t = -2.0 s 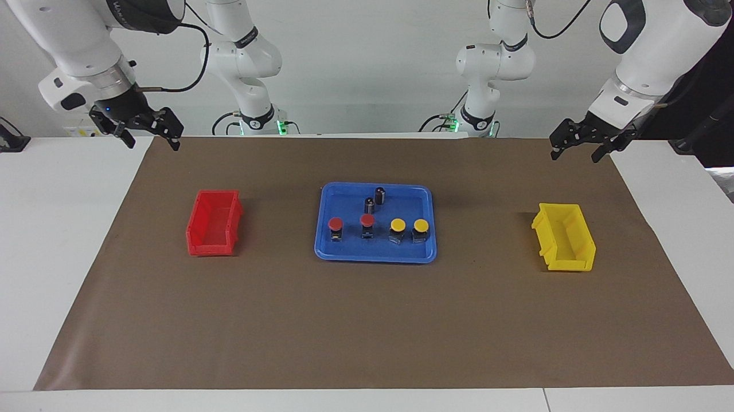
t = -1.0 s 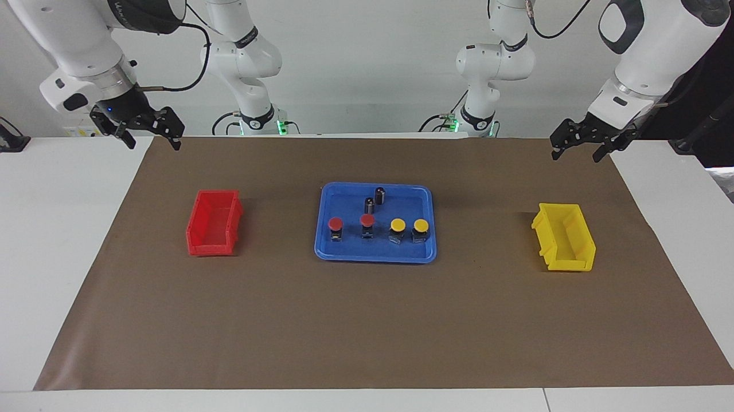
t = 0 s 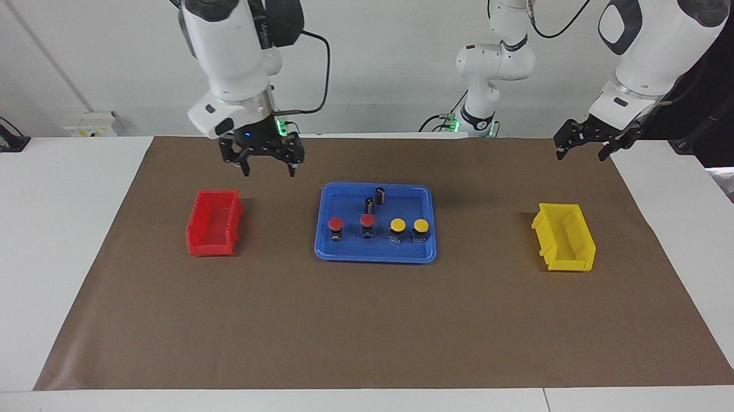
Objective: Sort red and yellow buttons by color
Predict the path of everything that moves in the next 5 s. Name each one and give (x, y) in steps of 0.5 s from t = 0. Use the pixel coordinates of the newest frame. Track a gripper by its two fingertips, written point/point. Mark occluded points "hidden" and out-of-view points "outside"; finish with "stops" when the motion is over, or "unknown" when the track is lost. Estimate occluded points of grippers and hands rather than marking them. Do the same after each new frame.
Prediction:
red push button: (336, 229) (336, 229) (336, 229) (336, 229) (336, 229) (322, 226) (258, 209) (203, 200) (211, 207) (217, 209) (218, 209)
yellow push button: (420, 230) (420, 230) (420, 230) (420, 230) (420, 230) (420, 230) (420, 230) (420, 230) (421, 229) (433, 217) (541, 217)
robot's left gripper: (562, 156)/(601, 157) (562, 156)/(601, 157) (562, 156)/(601, 157) (561, 156)/(600, 157) (562, 156)/(600, 157) (557, 163)/(595, 163) (440, 202)/(470, 199) (415, 222)/(435, 219) (410, 227)/(429, 224) (420, 216)/(434, 214) (536, 212)/(551, 210)
robot's right gripper: (247, 173)/(289, 174) (316, 218)/(350, 219) (314, 222)/(346, 223) (320, 226)/(348, 226) (325, 231)/(342, 231) (322, 233)/(337, 234) (238, 203)/(255, 203) (189, 201)/(205, 199) (201, 209)/(216, 207) (208, 212)/(222, 211) (206, 212)/(223, 209)

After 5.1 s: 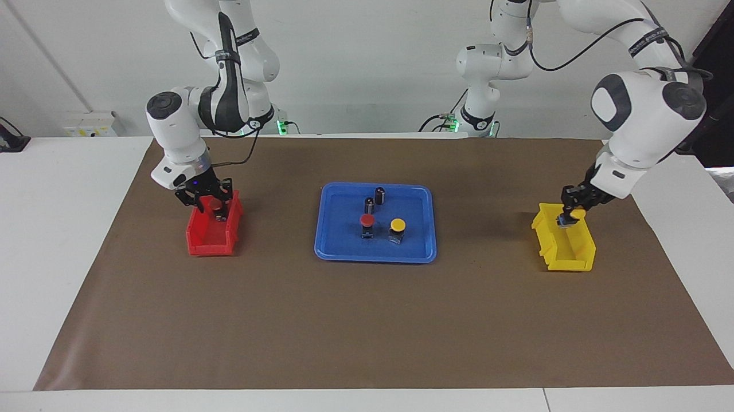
red push button: (367, 225) (367, 225) (367, 225) (367, 225) (367, 225) (366, 225) (362, 224) (285, 213) (243, 213) (223, 218) (207, 223)
yellow push button: (571, 217) (585, 226) (567, 227) stops
robot's left gripper: (566, 212)/(580, 210) (577, 220)/(591, 219) (560, 223)/(573, 222) (553, 223)/(577, 222) (565, 198)/(599, 198) (557, 162)/(596, 165) (558, 162)/(597, 165) (461, 198)/(495, 196) (396, 223)/(427, 221) (387, 224)/(417, 222) (388, 228)/(401, 227)
robot's right gripper: (203, 211)/(224, 209) (195, 199)/(223, 195) (313, 197)/(349, 196) (345, 216)/(377, 217) (351, 219)/(379, 221) (355, 223)/(377, 224) (358, 224)/(372, 225) (273, 208)/(290, 208) (197, 209)/(214, 209) (192, 216)/(207, 215) (198, 221)/(213, 220)

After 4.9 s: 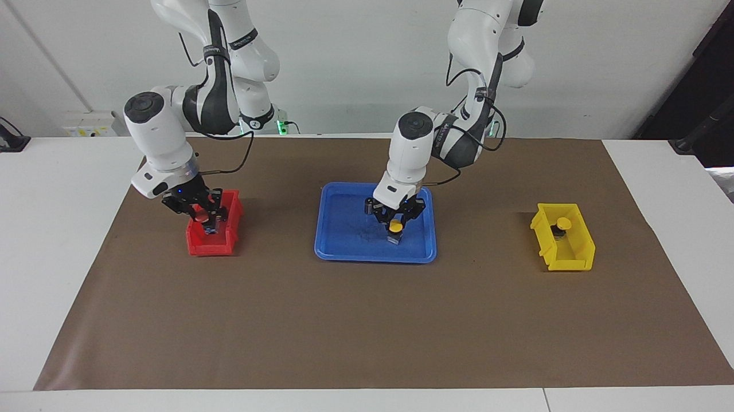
yellow push button: (395, 231) (445, 228) (577, 236) (591, 242) (581, 244) (571, 248) stops
robot's left gripper: (388, 228)/(401, 227) (432, 225)/(446, 222) (578, 231)/(593, 229) (587, 237)/(600, 234) (578, 242)/(588, 235) (567, 246)/(576, 239) (565, 250)/(574, 244) (567, 251)/(575, 244) (573, 247)/(593, 233) (582, 212)/(606, 198) (570, 165)/(603, 160)
robot's right gripper: (196, 220)/(211, 219) (202, 225)/(216, 224) (204, 228)/(219, 227) (188, 224)/(219, 221) (152, 183)/(194, 181) (119, 147)/(163, 148) (118, 145)/(163, 146) (125, 138)/(169, 139) stops

